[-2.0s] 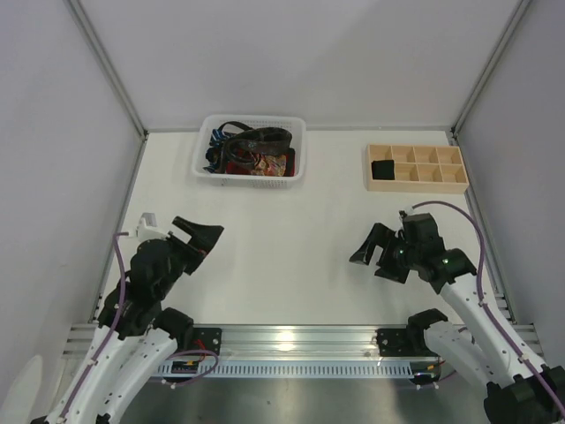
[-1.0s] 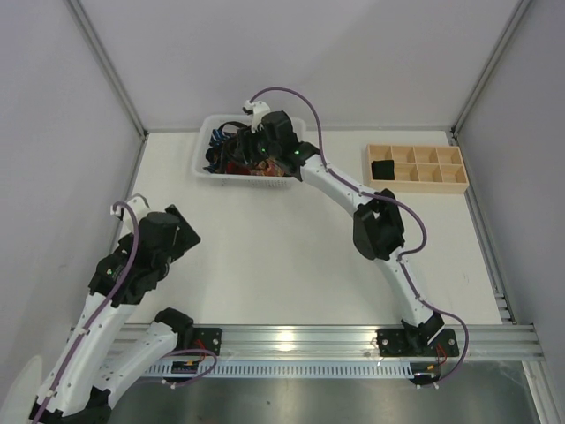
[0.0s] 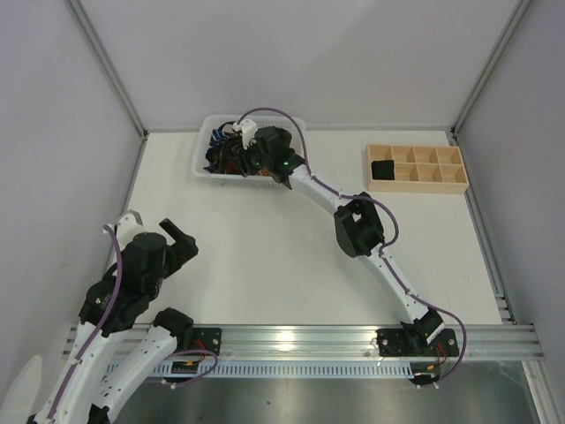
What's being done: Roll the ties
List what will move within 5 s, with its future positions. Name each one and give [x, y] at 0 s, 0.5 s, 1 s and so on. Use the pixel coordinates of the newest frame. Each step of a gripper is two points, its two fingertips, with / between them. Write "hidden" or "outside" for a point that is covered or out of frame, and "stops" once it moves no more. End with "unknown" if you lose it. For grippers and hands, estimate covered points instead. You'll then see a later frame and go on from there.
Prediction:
dark brown patterned tie: [259, 143] [259, 143] [259, 143] [258, 143] [251, 137] [252, 146] [279, 198] [318, 283] [335, 313] [346, 335] [344, 328]
robot's left gripper: [165, 257]/[191, 238] [168, 253]/[194, 234] [169, 254]/[195, 235] [169, 254]/[195, 235] [178, 240]/[204, 222] [179, 202]/[202, 193] [264, 178]/[267, 204] [348, 248]/[326, 272] [381, 311]/[355, 313] [371, 338]/[331, 346] [343, 350]/[335, 353]
robot's right gripper: [236, 168]/[245, 161] [237, 164]/[248, 155] [236, 166]/[246, 158] [241, 161]/[241, 161] [240, 116]/[240, 116] [270, 68]/[270, 68] [325, 221]/[325, 221] [365, 276]/[365, 276] [391, 304]/[391, 304] [398, 303]/[398, 303] [398, 301]/[398, 301]

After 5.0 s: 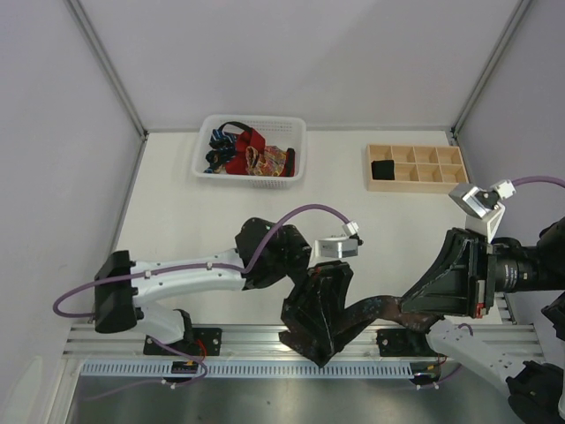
dark brown patterned tie: [344, 327] [294, 292] [234, 241] [247, 235] [284, 249] [296, 253] stops
robot's left gripper: [341, 349]/[335, 352] [307, 245]/[307, 245] [231, 194]/[231, 194] [298, 208]/[298, 208] [333, 223]/[341, 225] [290, 209]/[304, 212] [230, 243]/[249, 239] [215, 270]/[224, 267] [222, 266]/[223, 266] [221, 250]/[221, 250] [214, 252]/[214, 252]
robot's right gripper: [398, 299]/[398, 299] [344, 237]/[344, 237] [280, 194]/[280, 194] [351, 199]/[351, 199] [403, 235]/[403, 235] [414, 239]/[429, 245] [342, 218]/[358, 218] [313, 238]/[320, 237] [316, 240]/[323, 240] [316, 239]/[322, 239] [323, 239]/[329, 239]

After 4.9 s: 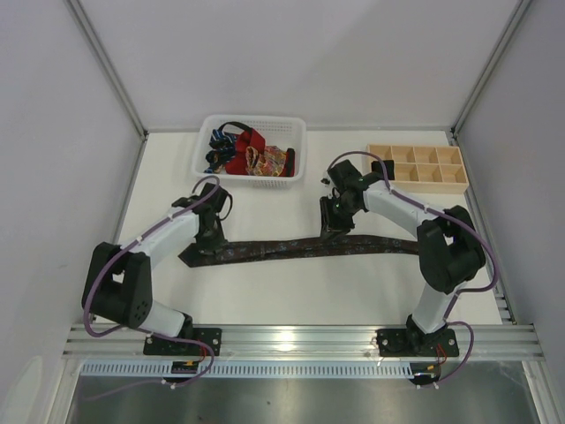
dark brown patterned tie: [294, 249] [291, 247] [288, 245] [288, 245] [288, 244] [286, 242] [282, 241] stops
robot's left gripper: [216, 252]/[216, 252] [211, 249]/[211, 249] [202, 243]/[211, 242] [211, 228]/[215, 227] [223, 247]/[226, 246] [221, 244]/[223, 243] [213, 242]/[222, 239] [224, 248]/[229, 246] stops
robot's right gripper: [321, 239]/[328, 239] [323, 240]/[329, 240] [325, 243]/[331, 243] [348, 240]/[353, 241] [387, 249]/[391, 251] [414, 251]/[419, 254] [392, 225]/[404, 233] [357, 233]/[365, 236] [362, 235]/[365, 236] [363, 230]/[363, 230] [364, 236]/[364, 236]

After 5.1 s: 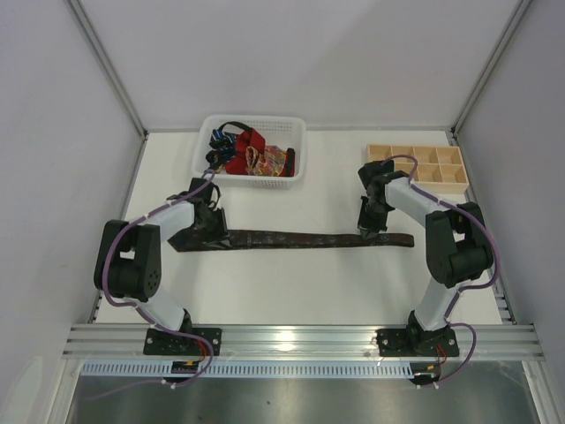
dark brown patterned tie: [278, 239] [278, 239] [278, 239] [278, 239] [278, 239] [278, 239] [278, 239] [278, 239] [278, 239] [267, 236] [249, 234]
robot's left gripper: [226, 246]/[230, 245] [226, 246]/[230, 245] [226, 246]/[230, 245] [221, 247]/[226, 246] [224, 249]/[229, 248] [225, 247]/[230, 246] [227, 247]/[231, 246] [211, 243]/[218, 240] [206, 243]/[212, 240] [197, 241]/[203, 238] [181, 237]/[195, 228]
robot's right gripper: [365, 238]/[365, 238] [366, 240]/[366, 240] [366, 236]/[370, 236] [384, 224]/[390, 226] [395, 235]/[396, 236] [397, 231]/[400, 232] [407, 232]/[410, 234] [404, 232]/[408, 234] [390, 223]/[394, 225] [385, 230]/[389, 232] [376, 232]/[381, 234]

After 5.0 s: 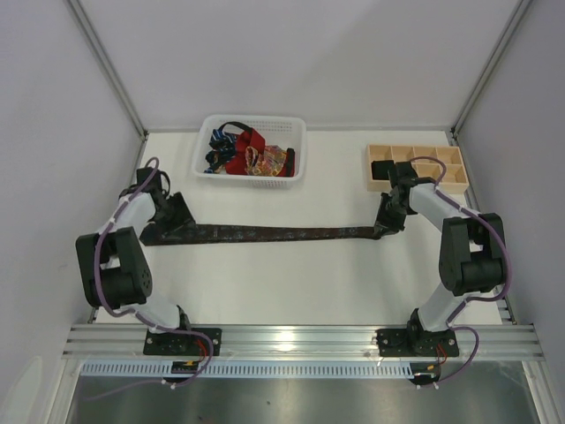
robot's left gripper: [183, 235]/[196, 227] [229, 227]/[240, 222] [283, 230]/[304, 229] [313, 212]/[337, 223] [320, 211]/[341, 223] [322, 228]/[344, 233] [344, 239]/[344, 239] [346, 253]/[346, 253] [353, 250]/[353, 250] [351, 251]/[351, 251] [347, 249]/[347, 249]
robot's right gripper: [375, 232]/[381, 234] [373, 232]/[378, 234] [370, 251]/[376, 254] [372, 232]/[388, 241] [373, 243]/[389, 254] [372, 258]/[385, 269] [373, 254]/[383, 263] [369, 251]/[377, 258] [368, 251]/[376, 258] [369, 252]/[375, 258] [369, 252]/[370, 252]

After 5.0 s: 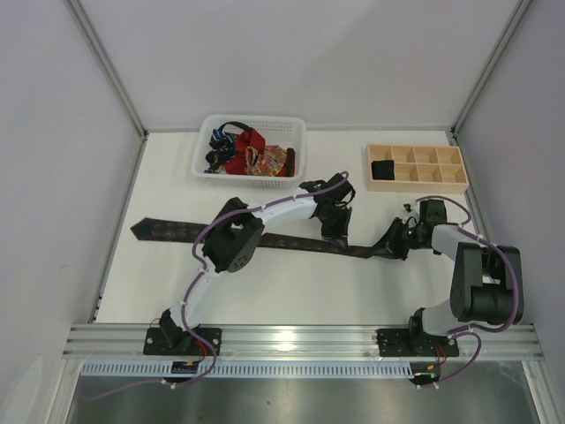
robot's left gripper: [347, 249]/[347, 249] [346, 251]/[346, 251] [350, 260]/[350, 260] [353, 266]/[353, 266] [352, 268]/[352, 268] [355, 268]/[355, 268] [349, 262]/[349, 262] [325, 249]/[325, 249] [313, 256]/[313, 256] [308, 255]/[308, 255] [306, 257]/[306, 257]
robot's right gripper: [369, 251]/[369, 252] [355, 243]/[356, 243] [356, 247]/[357, 248] [356, 256]/[357, 257] [359, 257]/[360, 257] [359, 257]/[360, 258] [357, 258]/[358, 258] [351, 259]/[351, 260] [339, 258]/[340, 258] [332, 256]/[332, 257] [323, 249]/[328, 253]

